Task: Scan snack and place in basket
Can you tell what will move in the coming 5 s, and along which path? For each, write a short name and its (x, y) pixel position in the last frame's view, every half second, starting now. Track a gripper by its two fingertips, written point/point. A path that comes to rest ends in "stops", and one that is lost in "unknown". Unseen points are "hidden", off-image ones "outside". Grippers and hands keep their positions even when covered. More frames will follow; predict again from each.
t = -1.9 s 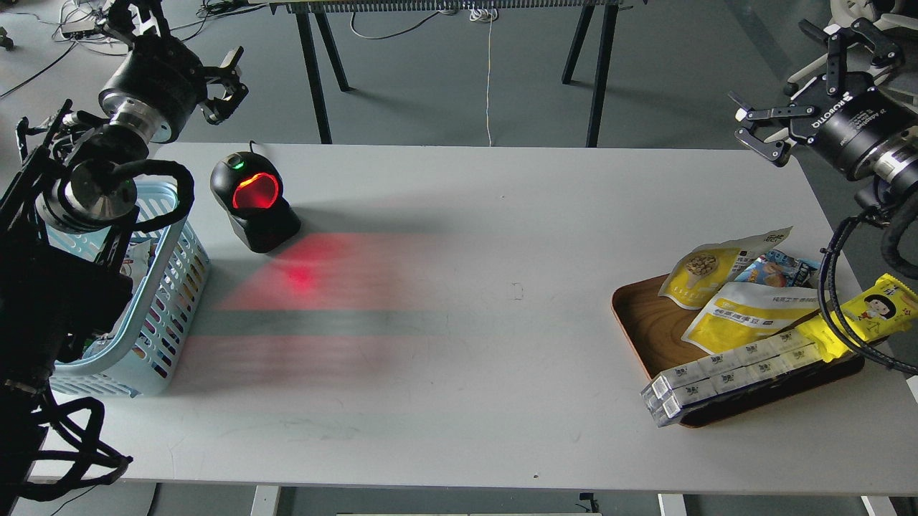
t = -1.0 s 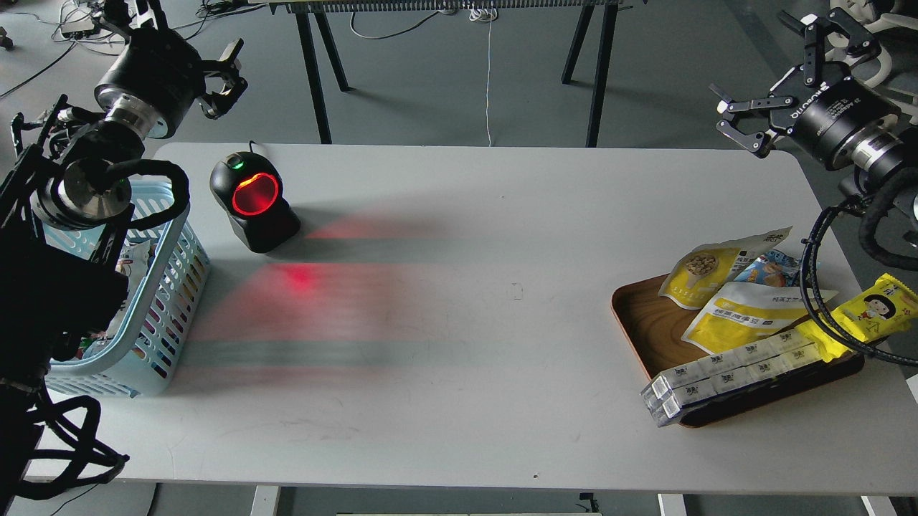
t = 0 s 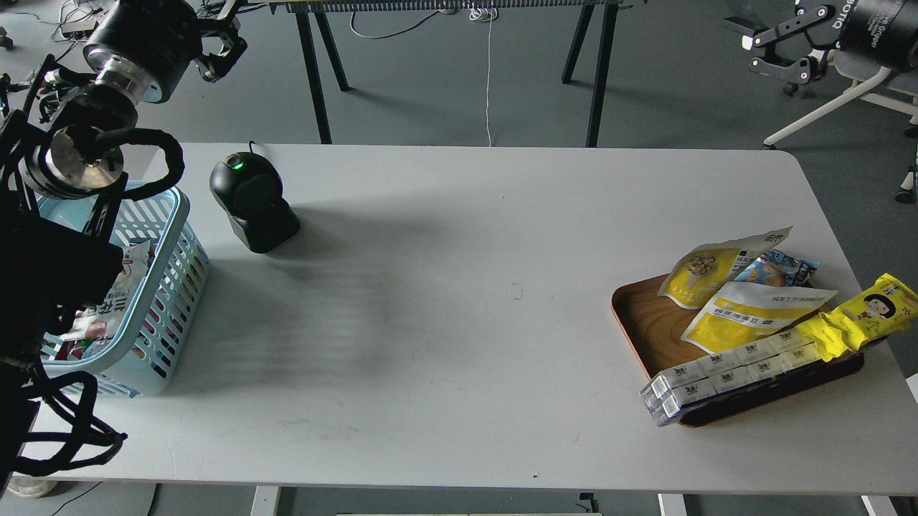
yellow and white snack pouch: (716, 268) (716, 268) (716, 268) (716, 268) (715, 268) (713, 270) (703, 259) (627, 220) (493, 221) (441, 235) (424, 249)
robot's left gripper: outside/(248, 13) outside/(251, 14) outside/(249, 15) outside/(248, 18) outside/(248, 21) outside/(249, 23) outside/(248, 24) outside/(246, 23) outside/(244, 34) outside/(239, 49) outside/(238, 50)
robot's right gripper: outside/(726, 23) (638, 67)/(672, 139) (730, 179)/(771, 242) (725, 207)/(752, 262) (735, 231)/(748, 266) (754, 250)/(754, 250) (746, 240)/(746, 240) (691, 164)/(691, 164) (540, 172)/(540, 172) (453, 219)/(453, 219) (454, 216)/(455, 220)

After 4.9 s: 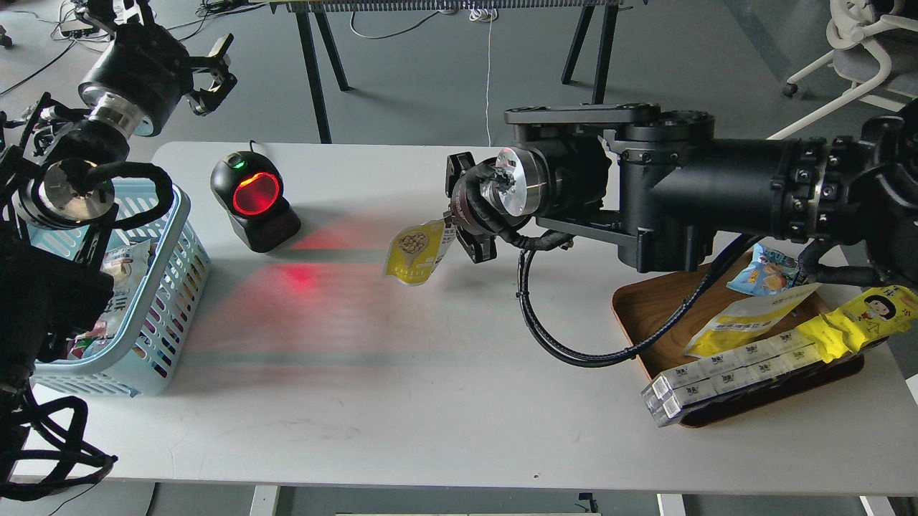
robot's left gripper: outside/(238, 49) outside/(238, 50) outside/(226, 48) outside outside outside (398, 142)/(344, 87) (461, 221)/(417, 177) (446, 220)/(424, 201) (437, 220)/(436, 219) (429, 216)/(429, 216)
robot's right gripper: (454, 216)/(455, 218) (455, 204)/(466, 239) (444, 162)/(463, 217) outside/(598, 35) outside/(825, 6) (863, 45)/(791, 99) (838, 58)/(768, 112) stops

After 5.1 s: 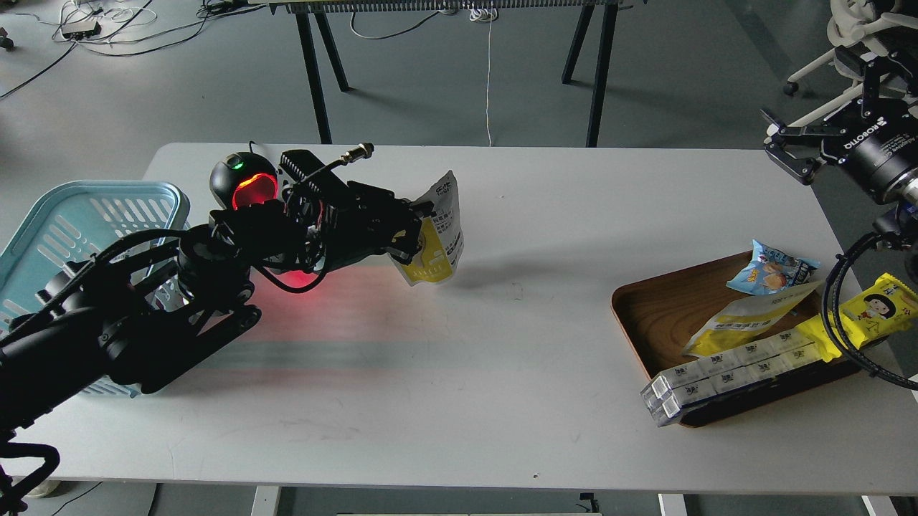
yellow and white snack pouch: (427, 232) (395, 219) (365, 234) (352, 249) (356, 229) (360, 209) (346, 192) (335, 195) (339, 210) (361, 221) (337, 205)
robot's left gripper: (422, 206)/(422, 206) (383, 189)/(382, 189) (357, 204)/(356, 204) (347, 218)/(347, 217) (352, 187)/(352, 186) (359, 172)/(359, 172) (349, 157)/(349, 157) (333, 158)/(333, 157) (338, 178)/(338, 177) (359, 190)/(359, 189) (332, 168)/(331, 168)

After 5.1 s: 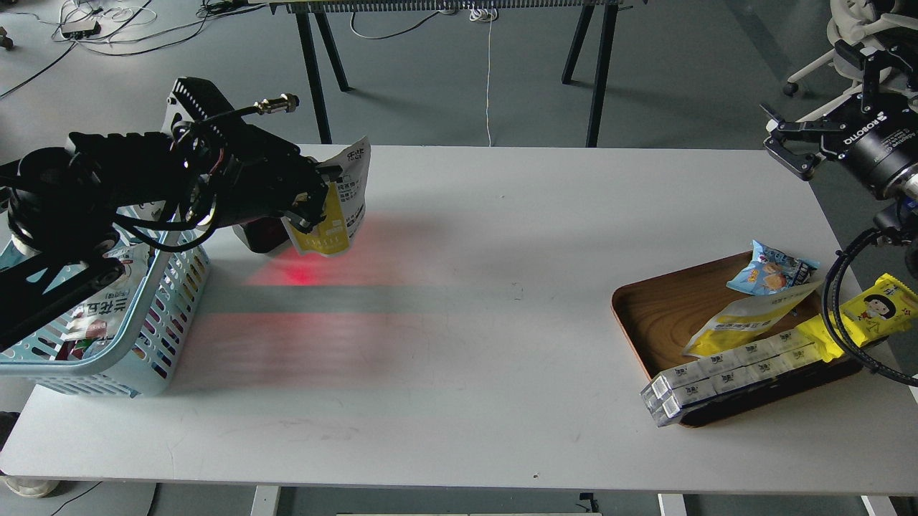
yellow and white snack pouch: (328, 199) (316, 192) (316, 186) (344, 181) (378, 173) (369, 199) (363, 224) (287, 187) (174, 134) (12, 176) (20, 242)
robot's left gripper: (327, 166)/(327, 166) (316, 156)/(316, 155) (292, 144)/(291, 143) (348, 158)/(348, 157) (367, 129)/(367, 128) (340, 172)/(339, 171) (362, 190)/(361, 189) (345, 139)/(344, 137) (185, 58)/(183, 55) outside outside

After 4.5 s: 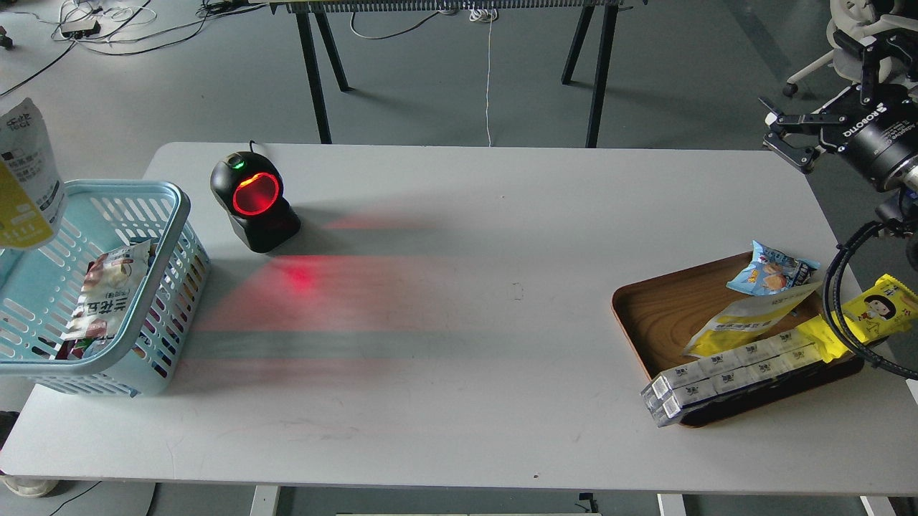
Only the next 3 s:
yellow and white snack pouch: (7, 179) (20, 243) (33, 308) (34, 317) stops
robot's left gripper: outside outside (48, 148)/outside outside outside outside/(271, 25) outside/(283, 42)
robot's right gripper: (835, 39)/(765, 98) (834, 33)/(764, 93) (832, 33)/(762, 93) (826, 15)/(756, 80) (825, 5)/(754, 73) outside/(841, 66) (831, 28)/(763, 95)

